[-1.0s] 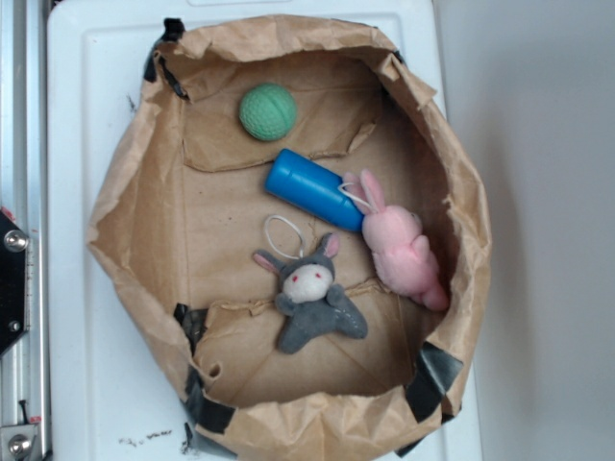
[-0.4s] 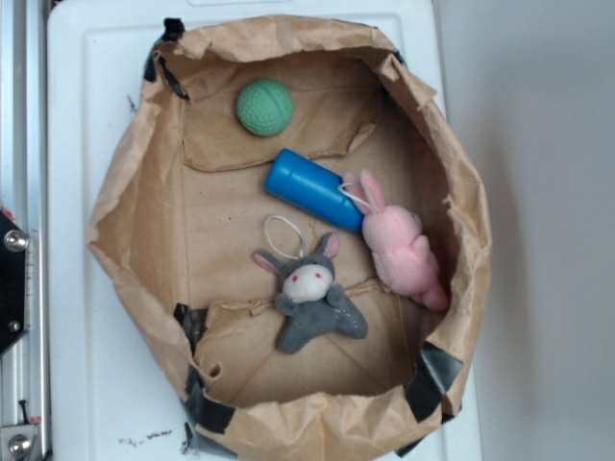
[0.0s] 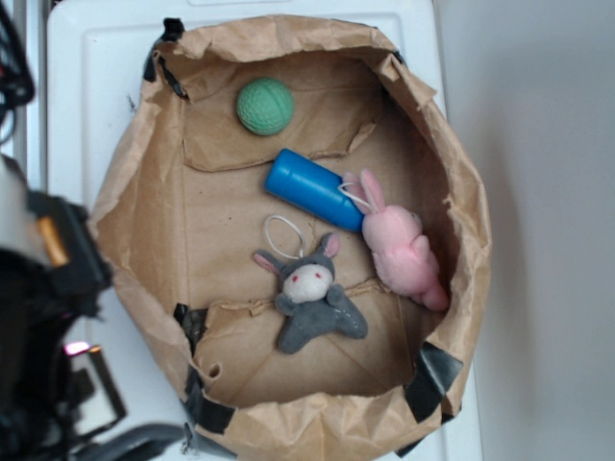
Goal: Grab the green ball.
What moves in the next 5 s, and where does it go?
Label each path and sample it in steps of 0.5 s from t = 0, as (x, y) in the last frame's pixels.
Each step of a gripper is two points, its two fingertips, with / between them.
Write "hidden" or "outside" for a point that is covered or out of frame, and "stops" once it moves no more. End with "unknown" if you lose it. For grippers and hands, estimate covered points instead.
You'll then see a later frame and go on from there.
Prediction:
robot's right gripper: (63, 242)/(113, 398) (181, 200)/(280, 289) (235, 103)/(326, 172) (243, 91)/(333, 160) (257, 105)/(349, 165) (273, 139)/(367, 167) (277, 111)/(366, 128) (273, 69)/(361, 82) (281, 95)/(362, 112) (278, 118)/(332, 136) (276, 124)/(313, 136)

